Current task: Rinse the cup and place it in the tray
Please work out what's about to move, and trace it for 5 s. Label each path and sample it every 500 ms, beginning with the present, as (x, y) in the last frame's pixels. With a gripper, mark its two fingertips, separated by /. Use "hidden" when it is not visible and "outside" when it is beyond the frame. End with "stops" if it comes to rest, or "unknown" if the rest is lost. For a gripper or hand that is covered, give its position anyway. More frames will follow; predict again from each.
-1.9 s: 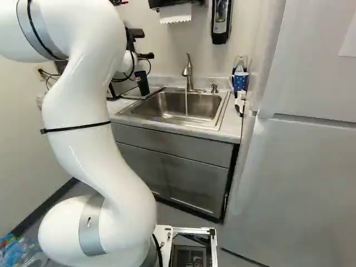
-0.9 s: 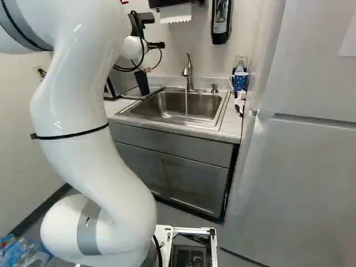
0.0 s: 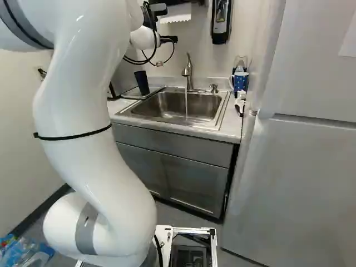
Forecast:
black robot gripper: (150, 43)/(174, 42) (158, 44)/(182, 43) (162, 45)/(185, 45) (163, 48)/(186, 48) (164, 50)/(187, 50) (164, 52)/(187, 52) stops

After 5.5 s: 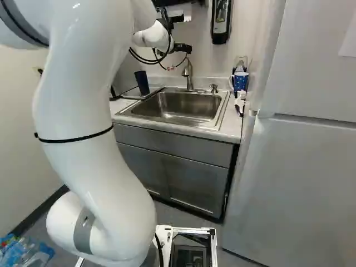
metal faucet handle: (189, 61) (189, 61) (189, 61) (189, 61) (189, 61) (189, 61) (190, 61) (192, 61) (194, 61) (198, 60) (202, 59)
black robot gripper: (164, 54)/(189, 53) (166, 63)/(191, 62) (167, 72)/(194, 71) (167, 82)/(195, 82) (164, 90)/(193, 91) stops

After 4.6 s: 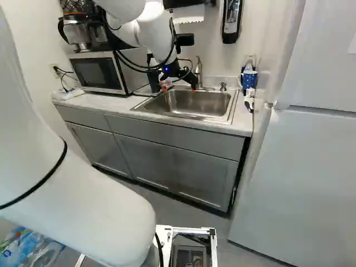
metal faucet handle: (199, 60) (203, 59) (196, 59) (189, 58) (183, 58) (180, 58) (180, 58) (180, 58) (180, 58) hidden (180, 58)
black robot gripper: (164, 90)/(193, 91) (164, 90)/(193, 91) (165, 90)/(193, 91) (165, 90)/(193, 91) (165, 90)/(193, 91) (165, 90)/(193, 91) (165, 91)/(193, 91) (164, 93)/(193, 93) (163, 96)/(191, 97) (162, 101)/(190, 102) (160, 108)/(187, 108)

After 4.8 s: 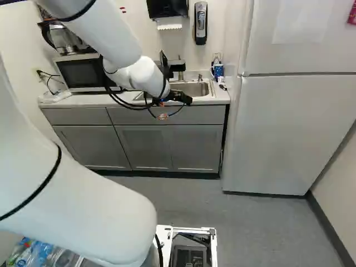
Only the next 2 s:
black robot gripper: (161, 105)/(189, 105) (157, 113)/(184, 113) (154, 120)/(180, 119) (151, 125)/(178, 123) (149, 128)/(176, 126)

